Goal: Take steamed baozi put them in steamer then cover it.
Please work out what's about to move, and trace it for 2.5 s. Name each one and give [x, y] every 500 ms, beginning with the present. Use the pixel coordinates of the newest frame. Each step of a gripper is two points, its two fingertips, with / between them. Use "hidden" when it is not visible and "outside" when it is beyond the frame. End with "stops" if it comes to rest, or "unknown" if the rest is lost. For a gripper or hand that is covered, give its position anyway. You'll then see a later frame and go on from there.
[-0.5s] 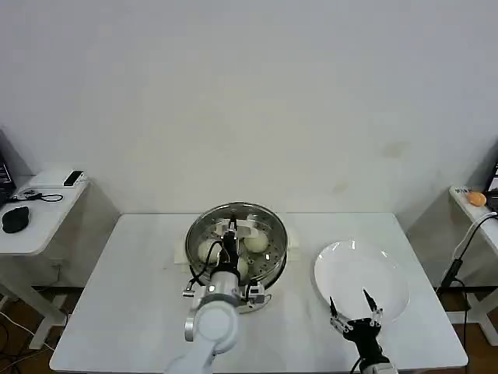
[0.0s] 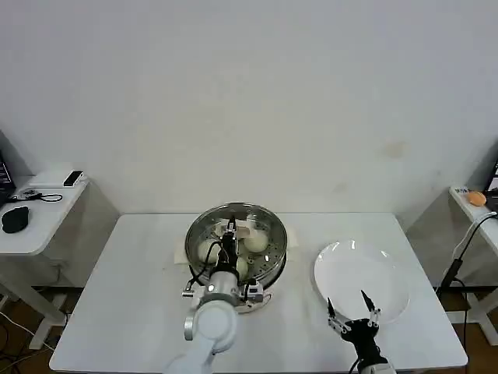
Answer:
robot's left gripper: [238, 213]/[239, 226] [236, 212]/[239, 232] [228, 215]/[234, 235] [164, 232]/[190, 248] [114, 277]/[149, 279] [106, 301]/[140, 297]
robot's right gripper: [331, 294]/[360, 289] [330, 295]/[359, 289] [330, 297]/[358, 291] [333, 299]/[361, 293] [337, 305]/[365, 297] [335, 304]/[361, 296]

